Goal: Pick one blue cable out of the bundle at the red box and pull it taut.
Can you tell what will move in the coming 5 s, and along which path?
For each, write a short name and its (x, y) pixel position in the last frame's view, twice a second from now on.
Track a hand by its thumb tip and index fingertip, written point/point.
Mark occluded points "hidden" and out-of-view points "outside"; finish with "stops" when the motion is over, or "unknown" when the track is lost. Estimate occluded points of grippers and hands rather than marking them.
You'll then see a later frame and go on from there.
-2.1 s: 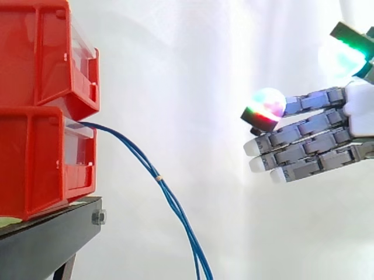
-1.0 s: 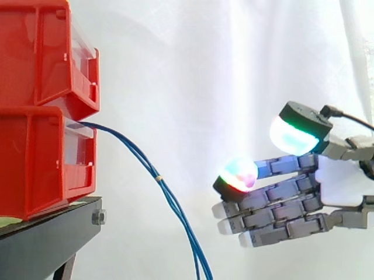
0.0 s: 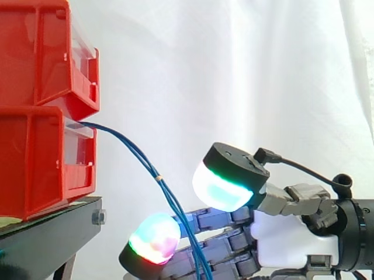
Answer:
blue cable: (163, 183) (163, 183) (163, 183) (163, 183) (171, 180) (173, 177) (177, 174) (174, 177) (191, 175) (202, 173) (205, 170)
blue cable: (161, 182) (161, 182) (161, 182) (161, 182) (169, 180) (171, 177) (174, 175) (173, 177) (191, 176) (204, 175) (209, 175)
blue cable: (160, 184) (160, 184) (160, 184) (160, 184) (168, 180) (170, 178) (172, 175) (170, 177) (187, 174) (198, 171) (200, 169)
five-fingered robot hand: (217, 197)/(158, 229) (209, 184)/(151, 214) (200, 171)/(145, 199) (196, 181)/(144, 197) (193, 181)/(154, 188) (193, 176)/(155, 181) (193, 172)/(155, 176) (214, 206)/(174, 210) (229, 188)/(190, 201) (240, 180)/(201, 194) (243, 188)/(202, 191)

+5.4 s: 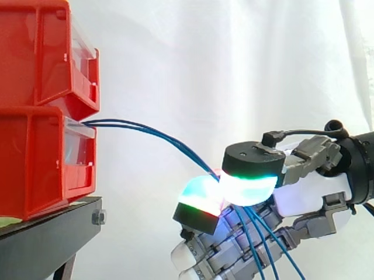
blue cable: (206, 168) (211, 172) (214, 171) (215, 167) (215, 162) (216, 161) (216, 161) (217, 162) (217, 161) (215, 159) (215, 158)
blue cable: (212, 174) (222, 181) (226, 181) (227, 176) (227, 171) (227, 170) (228, 170) (232, 172) (230, 170) (227, 169) (230, 169)
blue cable: (202, 167) (205, 169) (197, 171) (181, 175) (165, 179) (157, 181) (151, 181) stops
five-fingered robot hand: (245, 195)/(204, 189) (234, 177)/(205, 187) (229, 166)/(206, 184) (229, 160)/(206, 179) (229, 155)/(206, 174) (236, 158)/(206, 173) (241, 161)/(207, 173) (233, 156)/(208, 173) (233, 157)/(209, 174) (232, 150)/(207, 173) (231, 149)/(207, 171)

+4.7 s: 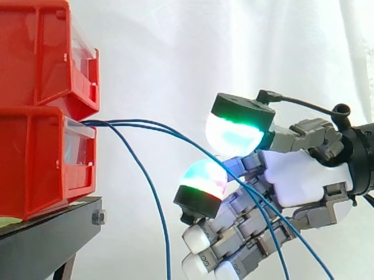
blue cable: (214, 158) (216, 157) (217, 154) (219, 155) (218, 156) (214, 156) (220, 157) (231, 154) (245, 137) (261, 117) (271, 118)
blue cable: (226, 169) (232, 169) (225, 167) (227, 168) (197, 172) (160, 180) (166, 182) stops
five-fingered robot hand: (231, 145)/(206, 173) (231, 152)/(208, 169) (238, 156)/(208, 167) (230, 149)/(209, 166) (238, 152)/(207, 167) (232, 146)/(205, 168) (219, 142)/(207, 167) (217, 138)/(205, 158) (220, 116)/(210, 136) (243, 101)/(235, 120) (263, 107)/(255, 126)

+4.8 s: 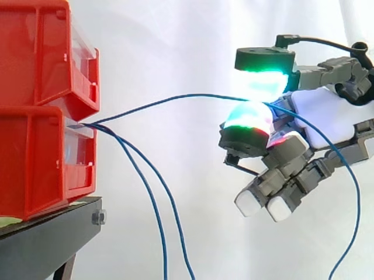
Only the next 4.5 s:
blue cable: (271, 106) (271, 136) (254, 169) stops
five-fingered robot hand: (259, 94)/(251, 113) (268, 128)/(259, 146) (277, 163)/(268, 184) stops

